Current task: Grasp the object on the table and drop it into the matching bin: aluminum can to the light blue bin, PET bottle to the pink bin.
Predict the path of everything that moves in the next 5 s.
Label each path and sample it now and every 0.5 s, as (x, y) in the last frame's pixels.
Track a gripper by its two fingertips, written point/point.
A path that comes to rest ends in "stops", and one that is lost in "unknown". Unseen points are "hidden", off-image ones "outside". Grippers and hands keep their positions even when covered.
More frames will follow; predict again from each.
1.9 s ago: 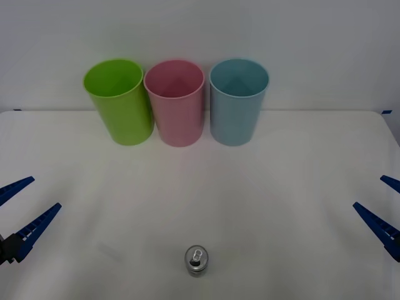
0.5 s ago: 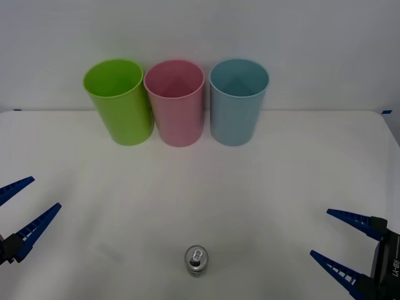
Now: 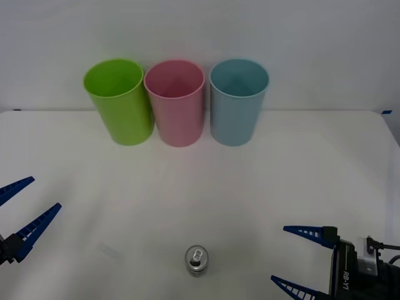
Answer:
black aluminum can: (196, 261) (196, 261) (196, 261) (196, 261) (196, 261) (196, 261) (195, 261) (192, 261) (189, 259) (208, 237) (242, 210)
robot's right gripper: (277, 274)/(288, 229) (249, 278)/(258, 232) (226, 285)/(235, 238) (211, 287)/(220, 240) (192, 286)/(204, 240) (180, 285)/(193, 239) (178, 286)/(191, 241) (178, 274)/(185, 250) (179, 261)/(180, 257) (195, 236)/(197, 232) (227, 207)/(229, 204)

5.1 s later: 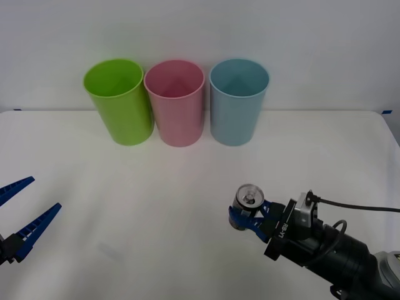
black aluminum can: (246, 207) (264, 151) (274, 101) (272, 63) (259, 49) (247, 41) (244, 41) hidden hidden hidden hidden
robot's right gripper: (231, 202)/(233, 199) (254, 147)/(256, 145) (264, 90)/(267, 89) (260, 54)/(263, 53) (249, 41)/(252, 40) (237, 32)/(240, 31) (236, 32)/(239, 32) (223, 37)/(251, 29) (230, 49)/(264, 37) (243, 81)/(277, 64) (260, 134)/(291, 110)

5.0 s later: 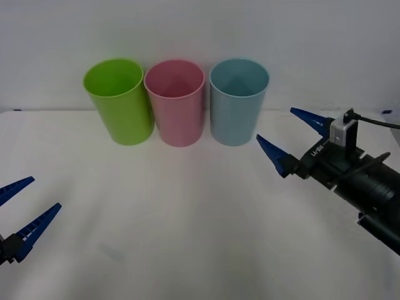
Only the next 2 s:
robot's right gripper: (260, 134)/(291, 110) (278, 183)/(305, 150) (298, 220)/(323, 184) (313, 235)/(339, 200) (322, 248)/(348, 212)

